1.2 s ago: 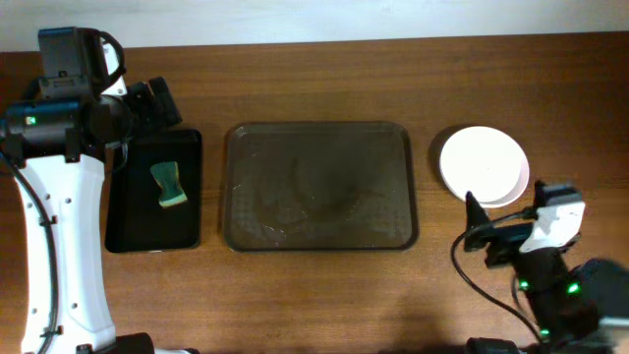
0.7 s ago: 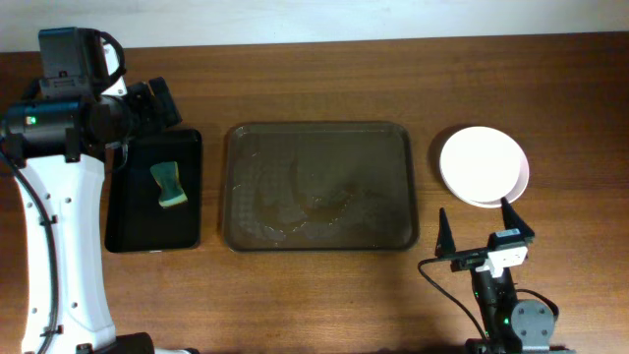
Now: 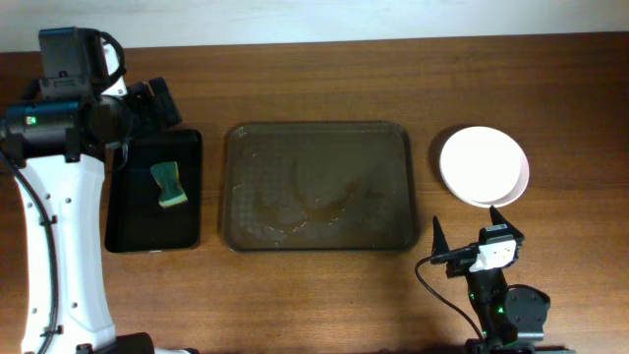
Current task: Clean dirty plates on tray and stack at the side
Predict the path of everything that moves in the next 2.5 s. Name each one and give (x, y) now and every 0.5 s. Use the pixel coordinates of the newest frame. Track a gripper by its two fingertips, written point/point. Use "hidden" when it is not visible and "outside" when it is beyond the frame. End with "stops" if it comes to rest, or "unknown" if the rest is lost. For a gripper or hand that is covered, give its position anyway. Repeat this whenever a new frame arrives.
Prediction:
robot's left gripper: (117, 127)/(171, 105) (106, 156)/(162, 136) (132, 222)/(187, 213) (142, 228)/(197, 223) stops

